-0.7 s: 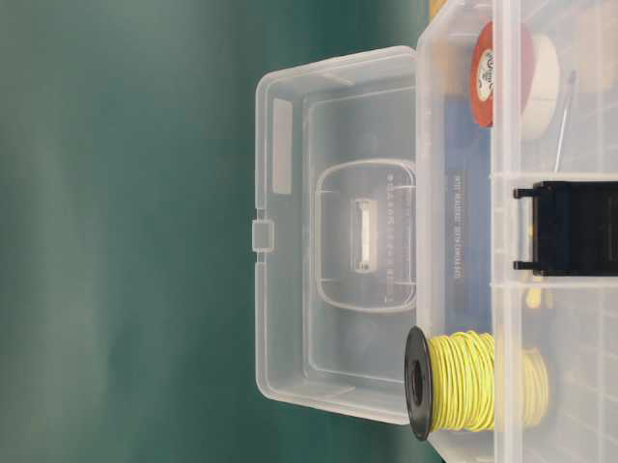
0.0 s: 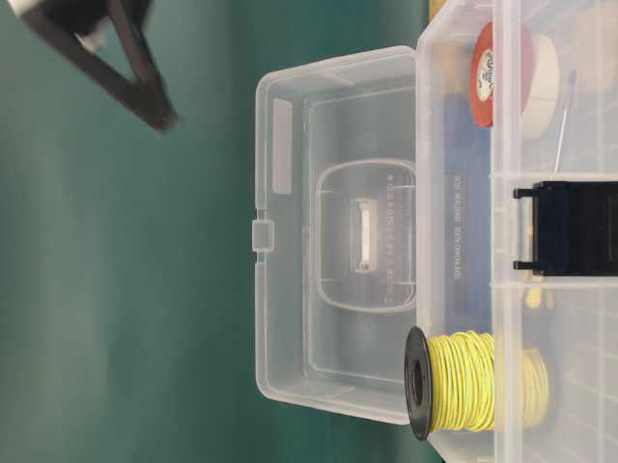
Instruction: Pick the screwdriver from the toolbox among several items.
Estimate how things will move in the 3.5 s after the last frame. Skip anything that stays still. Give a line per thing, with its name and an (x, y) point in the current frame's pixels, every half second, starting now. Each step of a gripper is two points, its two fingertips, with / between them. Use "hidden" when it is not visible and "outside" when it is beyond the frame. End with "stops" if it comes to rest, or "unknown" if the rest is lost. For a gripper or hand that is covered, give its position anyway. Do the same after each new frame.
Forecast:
yellow and black screwdriver: (548, 203) (548, 203) (549, 202) (551, 198) (318, 172) (461, 280) hidden hidden
black robot gripper: (178, 121)/(164, 131) (372, 209)/(365, 218) (532, 273)/(530, 282) (543, 237)/(540, 251) (325, 215)/(322, 231) (498, 325)/(486, 341) outside outside

